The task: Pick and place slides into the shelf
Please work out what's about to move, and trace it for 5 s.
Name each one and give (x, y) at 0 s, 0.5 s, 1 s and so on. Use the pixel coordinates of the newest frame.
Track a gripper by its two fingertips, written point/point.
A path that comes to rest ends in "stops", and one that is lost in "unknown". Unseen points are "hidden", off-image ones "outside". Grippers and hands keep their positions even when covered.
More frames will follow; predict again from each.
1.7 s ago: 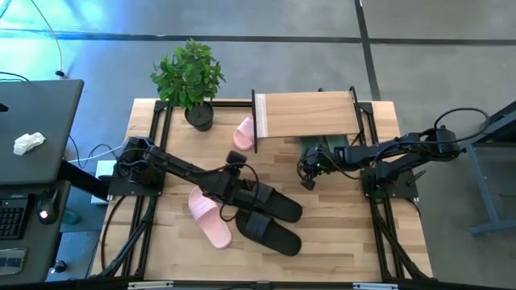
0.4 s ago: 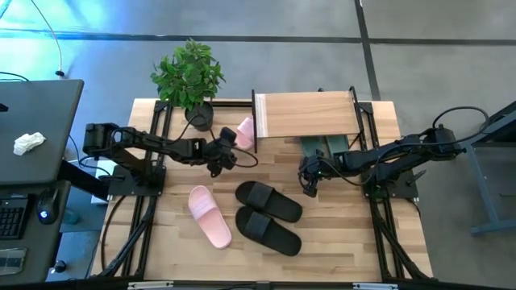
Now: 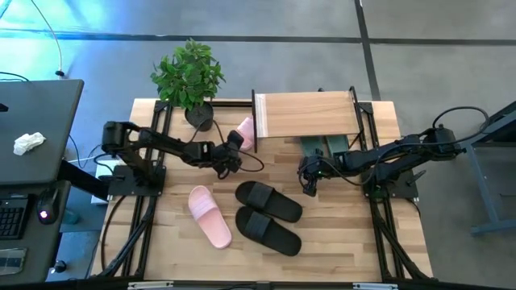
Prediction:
pink slide: (251, 130) (251, 130) (248, 129) (243, 130) (237, 136) (230, 149) (224, 163) (226, 187) (229, 195) (229, 200) (231, 202)
robot's left gripper: (241, 145)/(236, 153) (243, 143)/(238, 149) (240, 142)/(239, 143) (233, 144)/(232, 145) (229, 156)/(229, 157) (216, 165)/(216, 165) (209, 180)/(209, 181) (204, 204)/(204, 204) (202, 211)/(202, 212) (203, 215)/(202, 215) (204, 218)/(204, 218)
robot's right gripper: (297, 174)/(297, 174) (297, 173)/(297, 173) (297, 173)/(297, 173) (297, 172)/(297, 172) (297, 172)/(297, 172) (297, 172)/(297, 172) (294, 173)/(294, 173) (287, 185)/(287, 185) (284, 198)/(280, 191) (281, 191)/(279, 184) (274, 190)/(273, 184)

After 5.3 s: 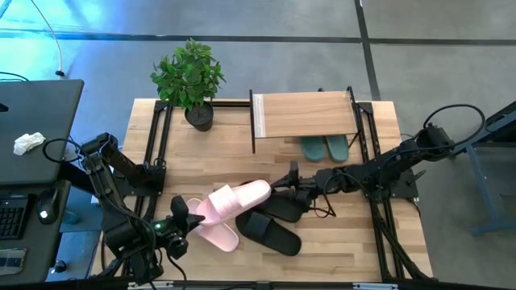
pink slide: (233, 203) (235, 204) (235, 206) (238, 196) (253, 172) (268, 179) (280, 176) (293, 164) (297, 155) (293, 148) (297, 141)
robot's left gripper: (204, 219)/(204, 219) (206, 221)/(206, 222) (206, 222)/(206, 222) (205, 222)/(204, 225) (202, 216)/(200, 222) (202, 214)/(201, 221) (202, 214)/(201, 221) (204, 213)/(203, 220) (215, 198)/(214, 205) (221, 196)/(220, 202) (222, 196)/(220, 202)
robot's right gripper: (272, 194)/(270, 187) (268, 197)/(265, 186) (257, 192)/(255, 184) (261, 181)/(261, 179) (282, 168)/(283, 166) (295, 180)/(296, 179) (306, 179)/(306, 177) (319, 178)/(320, 177) (316, 175)/(317, 173) (305, 165)/(307, 164) (310, 156)/(312, 155)

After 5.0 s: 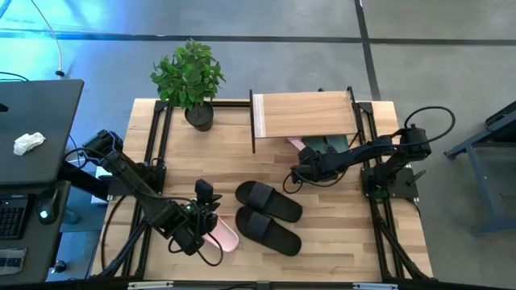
pink slide: (297, 141) (291, 145) (286, 148) (283, 151) (283, 151) (283, 151) (285, 145) (288, 140) stops
robot's right gripper: (310, 156)/(312, 155) (308, 159)/(309, 158) (296, 173)/(300, 164) (294, 181)/(295, 171) (290, 181)/(290, 171) (291, 177)/(291, 172) (289, 167)/(289, 167) (290, 159)/(290, 159) (299, 159)/(299, 159) (297, 162)/(297, 162) (292, 163)/(292, 163)

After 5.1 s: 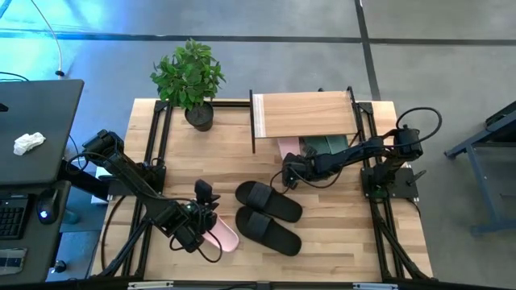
pink slide: (212, 225) (212, 225) (212, 225) (212, 225) (205, 217) (200, 212) (200, 210) (204, 209) (214, 201) (232, 184) (237, 182)
robot's left gripper: (220, 197)/(219, 203) (219, 219)/(217, 226) (209, 225)/(209, 233) (204, 221)/(206, 228) (202, 214)/(203, 221) (194, 202)/(196, 208) (196, 199)/(197, 203) (199, 197)/(199, 197) (216, 189)/(216, 189) (233, 174)/(233, 174) (238, 172)/(238, 172)
robot's right gripper: (290, 165)/(291, 163) (288, 166)/(292, 158) (287, 170)/(290, 162) (285, 170)/(288, 162) (284, 169)/(287, 161) (283, 169)/(286, 161) (283, 169)/(286, 161) (281, 171)/(284, 162) (278, 186)/(281, 177) (282, 211)/(281, 201) (306, 210)/(305, 201)

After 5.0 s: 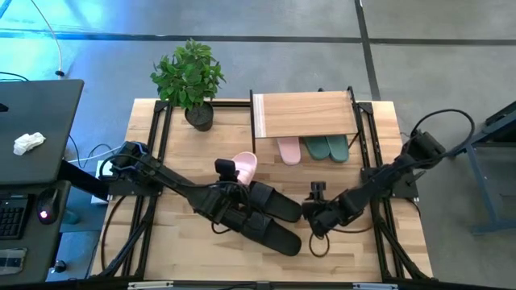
pink slide: (237, 182) (239, 182) (240, 183) (241, 182) (241, 182) (241, 181) (242, 180) (242, 180) (243, 180) (252, 179) (260, 176)
black slide: (268, 201) (268, 200) (268, 199) (268, 199) (265, 200) (259, 201) (258, 201) (251, 201) (248, 201) stops
black slide: (268, 231) (268, 231) (268, 231) (268, 231) (263, 235) (252, 240) stops
robot's left gripper: (238, 172)/(238, 172) (239, 171)/(239, 171) (242, 173)/(242, 173) (242, 172)/(242, 172) (242, 172)/(242, 172) (242, 169)/(242, 169) (243, 170)/(243, 170) (243, 169)/(243, 169) (244, 169)/(244, 169) (252, 166)/(252, 166) (263, 164)/(263, 164)
robot's right gripper: (306, 210)/(305, 201) (305, 217)/(303, 208) (303, 213)/(302, 204) (306, 197)/(306, 196) (294, 205)/(294, 205) (278, 222)/(278, 222) (283, 201)/(283, 201) (265, 191)/(265, 191) (259, 199)/(259, 199) (273, 201)/(273, 201) (265, 220)/(265, 219)

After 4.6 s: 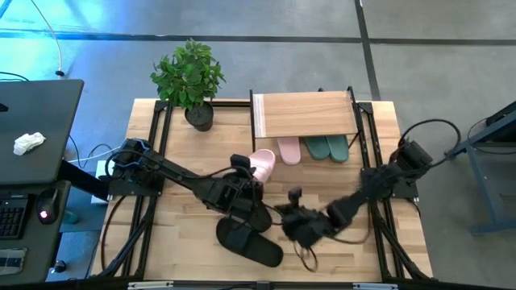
pink slide: (254, 178) (262, 175) (270, 175) (272, 175) (273, 173) (275, 176) (278, 184) (281, 192) (279, 198) (285, 196) (289, 196)
robot's left gripper: (255, 167)/(255, 167) (264, 164)/(264, 164) (271, 162)/(271, 162) (275, 163)/(275, 163) (276, 163)/(276, 163) (276, 163)/(276, 163) (276, 163)/(276, 167) (267, 165)/(266, 173) (248, 166)/(246, 173) (248, 179)/(246, 185) (257, 201)/(256, 208)
robot's right gripper: (274, 206)/(274, 206) (264, 218)/(263, 215) (261, 216)/(258, 212) (259, 211)/(256, 206) (257, 207)/(255, 204) (257, 204)/(256, 203) (262, 199)/(262, 199) (265, 214)/(265, 213) (261, 222)/(261, 221) (269, 220)/(269, 220) (270, 217)/(270, 216)

